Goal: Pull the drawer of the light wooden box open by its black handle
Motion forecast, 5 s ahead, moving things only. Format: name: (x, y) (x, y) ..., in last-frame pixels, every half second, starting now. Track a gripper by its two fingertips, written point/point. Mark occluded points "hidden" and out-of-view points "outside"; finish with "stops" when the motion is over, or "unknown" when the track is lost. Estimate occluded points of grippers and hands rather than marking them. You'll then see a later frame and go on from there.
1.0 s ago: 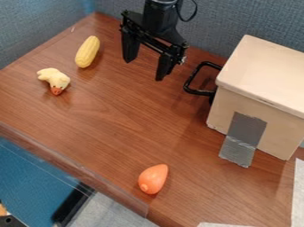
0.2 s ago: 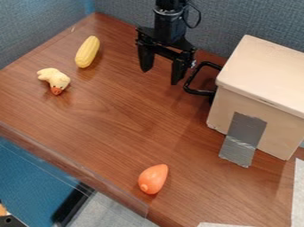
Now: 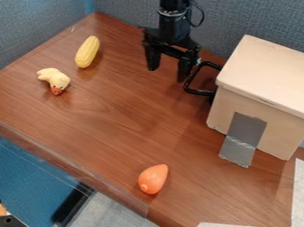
wooden drawer with red front and black handle: (249, 94) (249, 94) (249, 94) (249, 94) (247, 94) (236, 90) (220, 85) (206, 81) (194, 78) (187, 76) (187, 76)
black robot gripper: (152, 70)/(181, 82) (167, 69)/(195, 77) (172, 74)/(201, 81) (178, 83)/(197, 87) (183, 86)/(191, 89) (171, 83)/(179, 85) (156, 77)/(163, 79) (141, 72)/(148, 74) (127, 67)/(137, 69) (116, 58)/(134, 63) (113, 47)/(141, 54)

